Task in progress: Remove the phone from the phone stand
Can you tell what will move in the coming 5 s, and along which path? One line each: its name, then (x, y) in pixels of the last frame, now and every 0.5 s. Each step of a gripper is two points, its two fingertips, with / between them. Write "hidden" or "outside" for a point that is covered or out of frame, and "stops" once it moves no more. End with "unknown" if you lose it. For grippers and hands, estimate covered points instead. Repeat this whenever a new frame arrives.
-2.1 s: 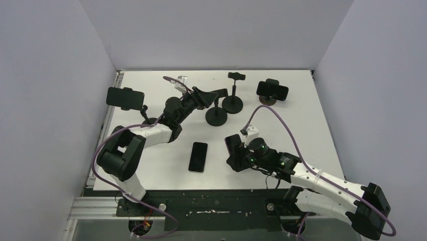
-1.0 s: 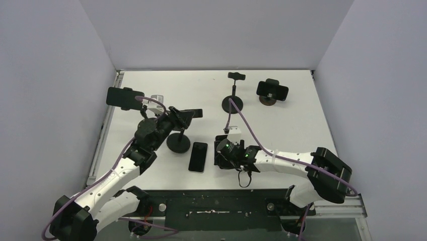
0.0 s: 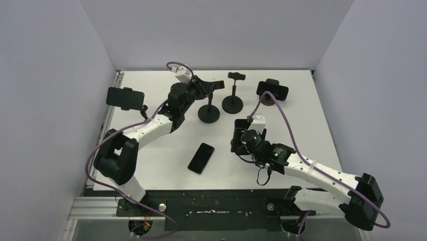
black phone with pinkish rim: (241, 133) (236, 140) (232, 145) (229, 148) (228, 150) (225, 151) (224, 151) stops
robot's left gripper: (209, 83)/(212, 83) (201, 85)/(214, 83) (198, 87)/(213, 84) (197, 88)/(212, 85) stops
robot's right gripper: (233, 142)/(249, 142) (230, 146)/(246, 146) (225, 155)/(240, 156) (220, 154)/(235, 156) (220, 154)/(235, 156) (219, 155)/(236, 155) (216, 155)/(234, 155) (216, 160)/(230, 159) (212, 162)/(229, 159) (224, 115)/(243, 117) (215, 96)/(230, 98)

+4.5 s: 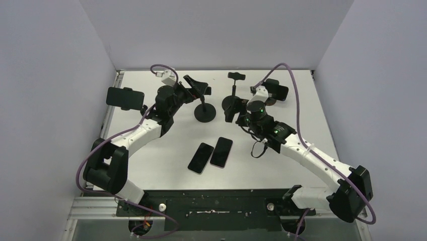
robot's left gripper: (193, 89)/(207, 84) (196, 90)/(208, 84) (196, 91)/(208, 84) (195, 90)/(207, 83) (190, 94)/(202, 87) (177, 95)/(191, 88) (177, 92)/(190, 86) (171, 100)/(186, 96) (159, 94)/(177, 89) (131, 108)/(149, 97) (123, 119)/(139, 107)
robot's right gripper: (225, 113)/(243, 115) (214, 96)/(229, 97) (208, 88)/(218, 88) (212, 89)/(214, 89) (208, 91)/(210, 91) (223, 89)/(225, 89) (217, 85)/(219, 85) (211, 84)/(219, 83) (204, 84)/(221, 84) (200, 94)/(215, 90) (169, 106)/(181, 99)

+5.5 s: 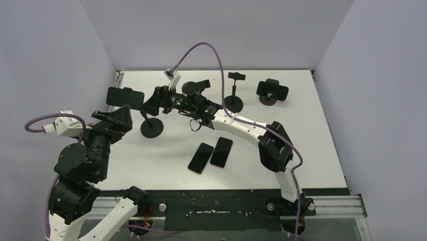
black phone: (125, 99) (125, 99) (124, 99) (136, 101) (165, 98) (177, 98) (176, 95) (175, 95) (174, 96) stops
black phone stand with jointed arm: (145, 115) (145, 115) (145, 115) (149, 116) (172, 115) (185, 116) (185, 115) (182, 114) (177, 112) (173, 111) (171, 111)
robot's left gripper: (110, 116)/(128, 104) (111, 120)/(127, 109) (113, 122)/(129, 111) (111, 120)/(128, 109) (135, 121)/(151, 110) (151, 116)/(165, 106) (159, 111)/(166, 101) (161, 100)/(165, 93) (164, 93)/(164, 92) stops
robot's right gripper: (139, 109)/(151, 103) (133, 101)/(141, 99) (133, 102)/(135, 101) (145, 103)/(146, 103) (174, 100)/(175, 100) (186, 102)/(187, 102) (185, 100)/(186, 101) (184, 100)/(184, 101) (181, 101)/(181, 102) (181, 104)/(187, 108) (186, 106)/(195, 108)

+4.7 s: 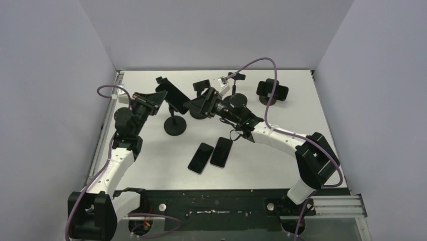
black phone: (173, 97) (176, 100) (179, 102) (182, 100) (184, 95) (186, 94) (203, 108) (218, 130) (226, 146) (224, 148) (224, 150)
robot's left gripper: (165, 92)/(166, 91) (168, 95)/(168, 94) (173, 96)/(173, 96) (172, 91)/(172, 91) (176, 88)/(175, 87) (175, 87)/(175, 86) (173, 88)/(178, 90) (204, 104)/(205, 123) (226, 126)/(228, 144) (224, 137)/(225, 149) (223, 153)/(223, 155)
robot's right gripper: (185, 104)/(192, 107) (191, 109)/(201, 109) (200, 112)/(210, 109) (199, 111)/(200, 109) (186, 106)/(187, 106) (185, 104)/(185, 104) (208, 114)/(209, 113) (230, 143)/(231, 140) (235, 152)/(236, 149) (233, 152)/(233, 149) (233, 157)/(234, 153)

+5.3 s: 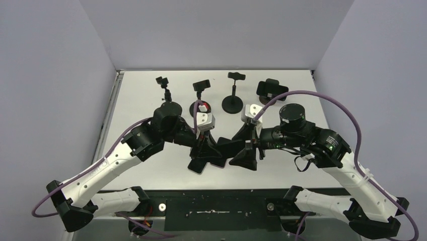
black phone: (225, 149) (220, 136) (214, 128) (212, 127) (229, 133) (243, 147) (245, 152) (241, 153) (237, 154) (234, 153) (232, 152)
robot's left gripper: (222, 153)/(222, 154) (218, 141)/(219, 143) (214, 132)/(214, 133) (214, 132)/(214, 133) (192, 119)/(200, 131) (184, 121)/(197, 129) (188, 125)/(200, 132) (184, 131)/(200, 134) (179, 141)/(193, 142) stops
robot's right gripper: (229, 162)/(231, 140) (237, 147)/(247, 127) (219, 129)/(224, 119) (214, 122)/(213, 120) (230, 128)/(232, 127) (246, 144)/(247, 144) (246, 149)/(248, 149) (243, 150)/(244, 151) (237, 148)/(238, 149) (237, 148)/(240, 150) (230, 145)/(235, 148)

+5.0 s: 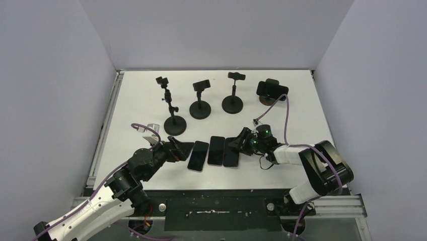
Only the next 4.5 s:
robot's left gripper: (178, 142)/(193, 143) (175, 141)/(191, 138) (175, 141)/(190, 137) (173, 140)/(189, 137) (181, 132)/(196, 133) (188, 107)/(206, 109) (184, 113)/(201, 120) (184, 122)/(200, 131) (188, 123)/(204, 134) (191, 124)/(207, 134)
robot's right gripper: (229, 145)/(235, 148) (235, 144)/(244, 149) (231, 146)/(238, 148) (228, 144)/(237, 146) (238, 121)/(248, 118) (249, 102)/(264, 103) (276, 101)/(289, 108) (288, 93)/(298, 102) (291, 89)/(296, 94) (284, 90)/(289, 95)

